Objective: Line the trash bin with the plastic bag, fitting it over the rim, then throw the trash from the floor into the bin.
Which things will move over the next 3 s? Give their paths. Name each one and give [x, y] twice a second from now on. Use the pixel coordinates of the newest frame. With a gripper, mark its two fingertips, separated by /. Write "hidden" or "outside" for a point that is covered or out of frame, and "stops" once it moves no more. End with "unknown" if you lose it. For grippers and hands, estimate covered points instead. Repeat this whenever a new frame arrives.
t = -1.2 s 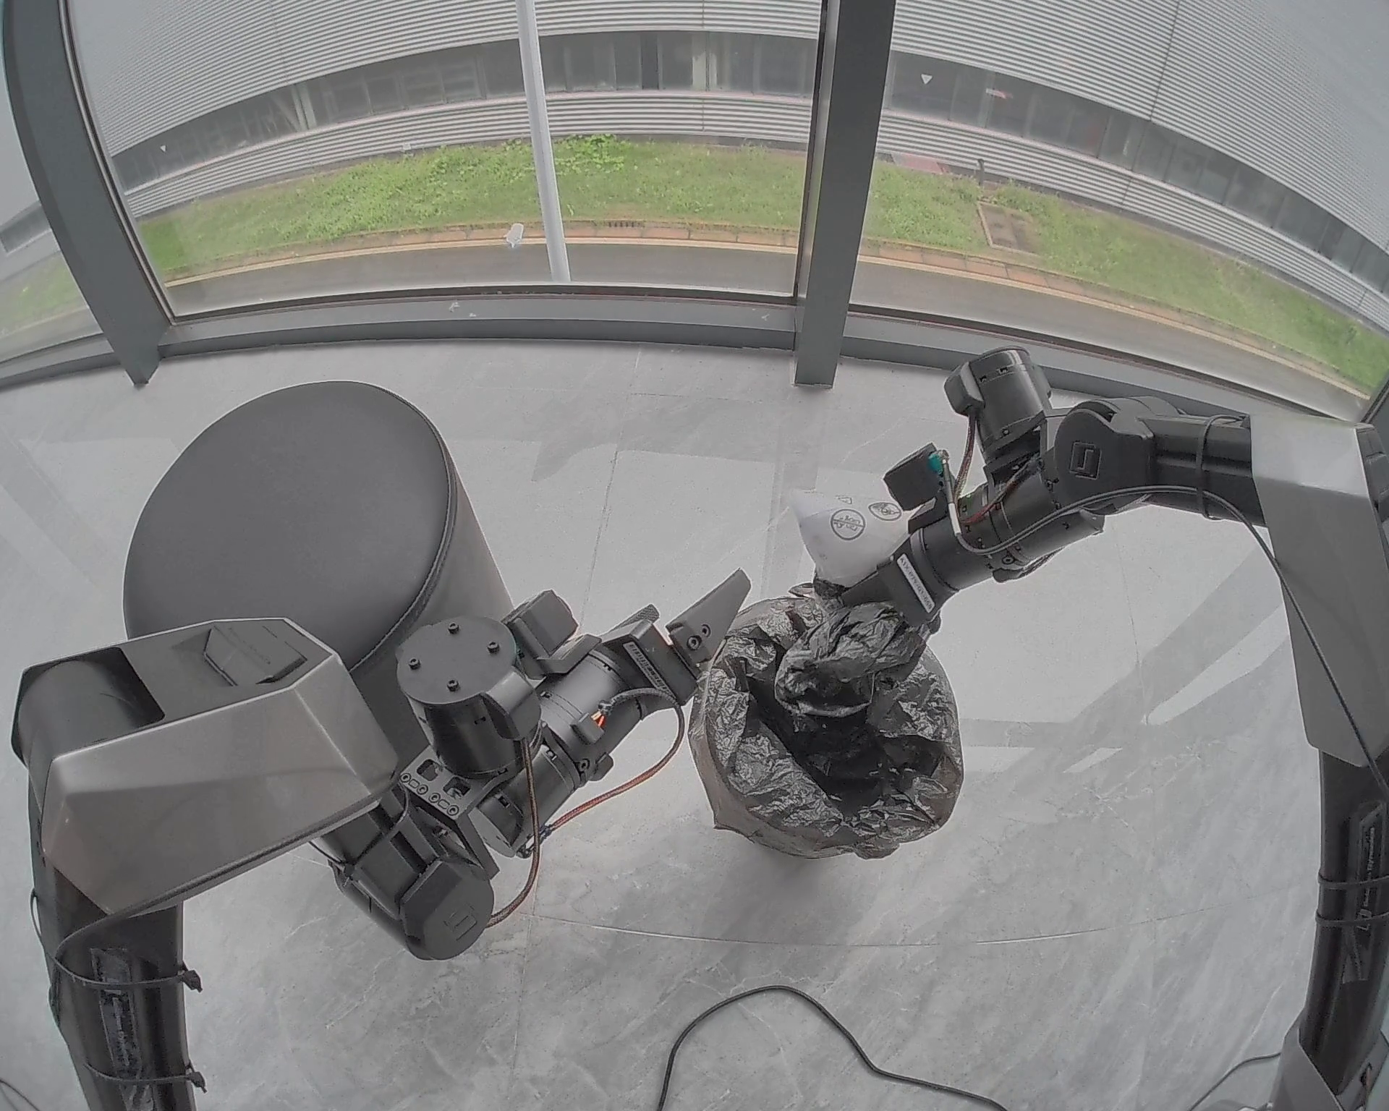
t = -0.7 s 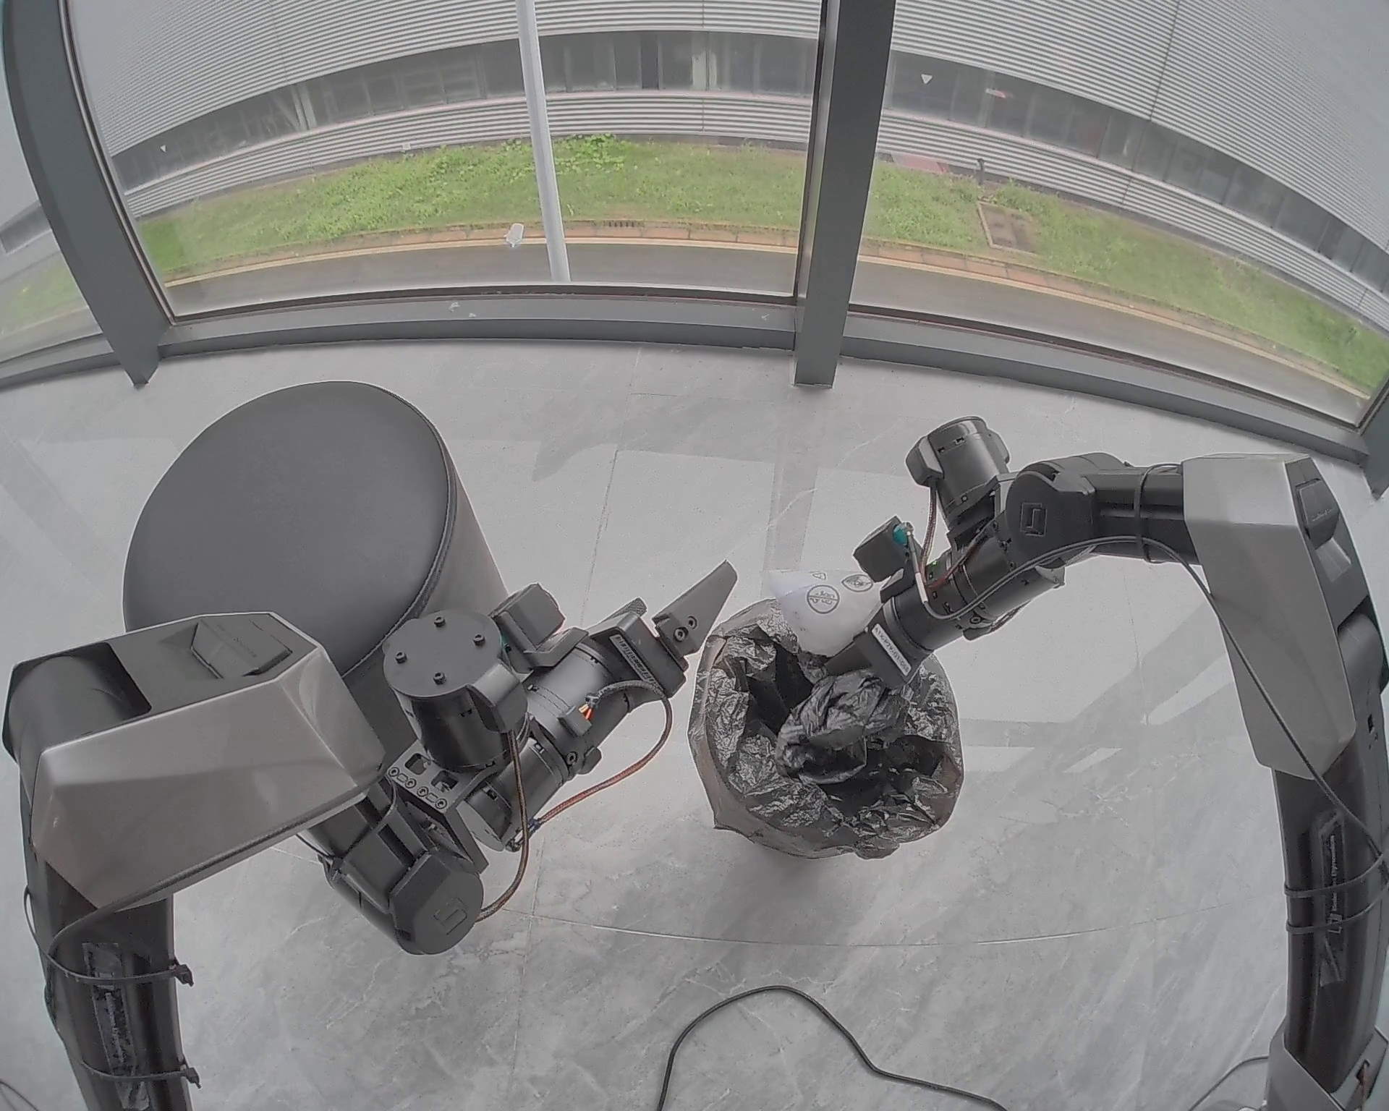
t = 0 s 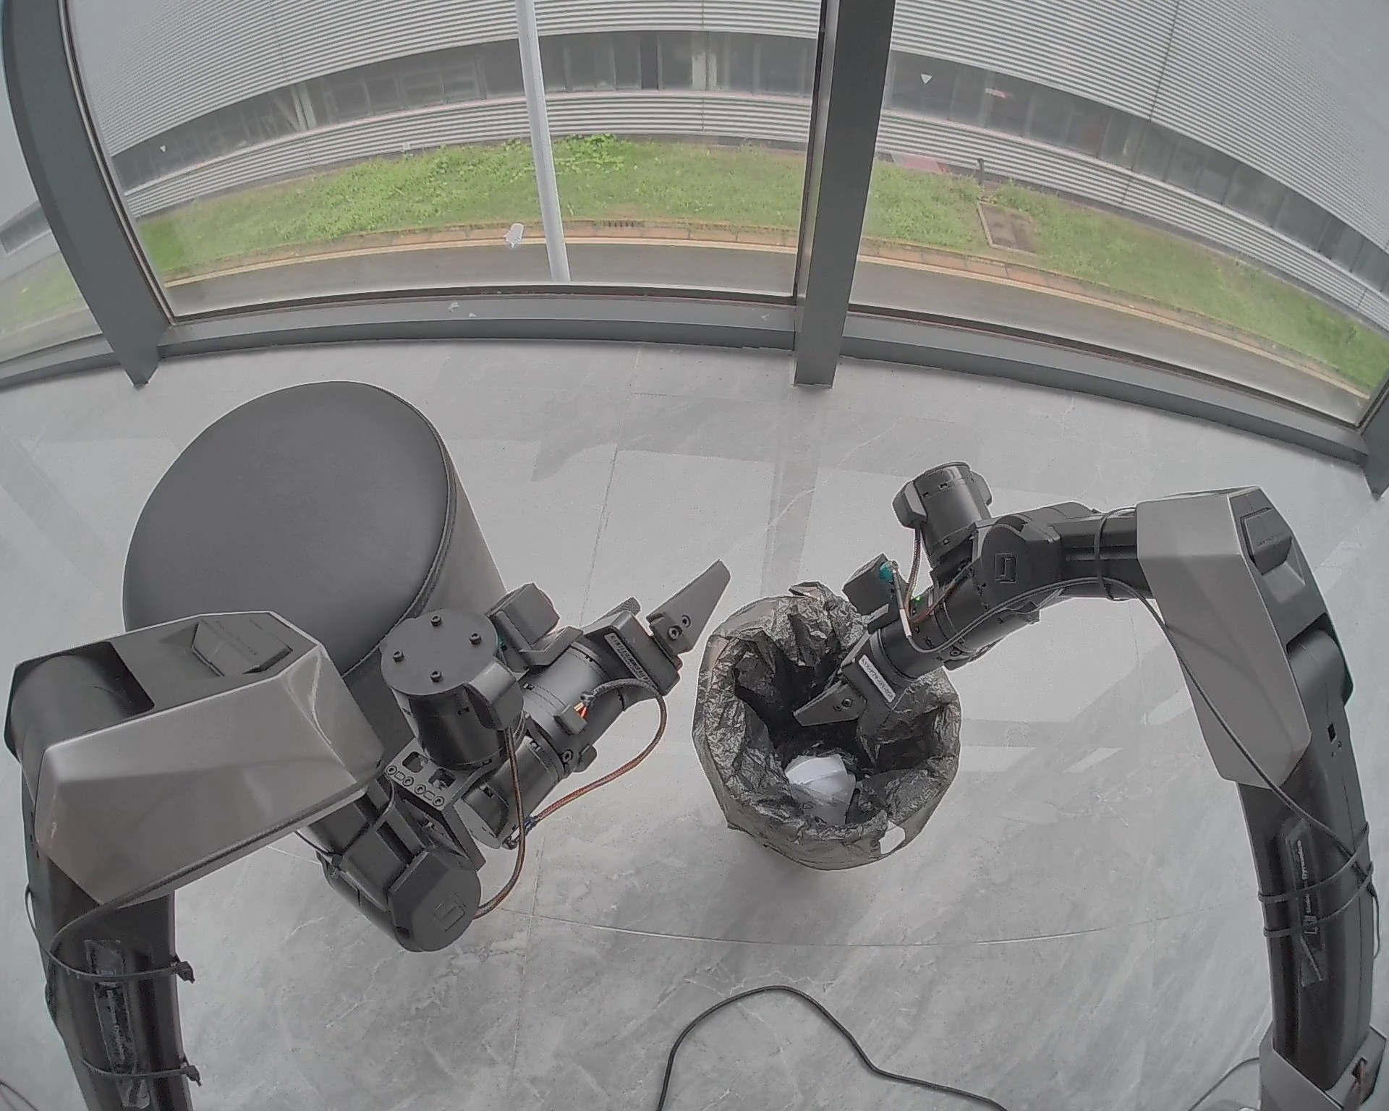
robot's left gripper: [639, 601]/[722, 568] [609, 552]/[701, 521] [375, 541]/[456, 514] [178, 633]/[241, 624] [64, 824]/[146, 857] [26, 926]/[110, 946] [66, 948]/[163, 995]
robot's right gripper: [803, 708]/[852, 646] [883, 662]/[939, 612] [1157, 576]/[1201, 522] [1380, 643]/outside [1358, 872]/outside [1334, 908]/outside [1311, 932]/[1386, 879]

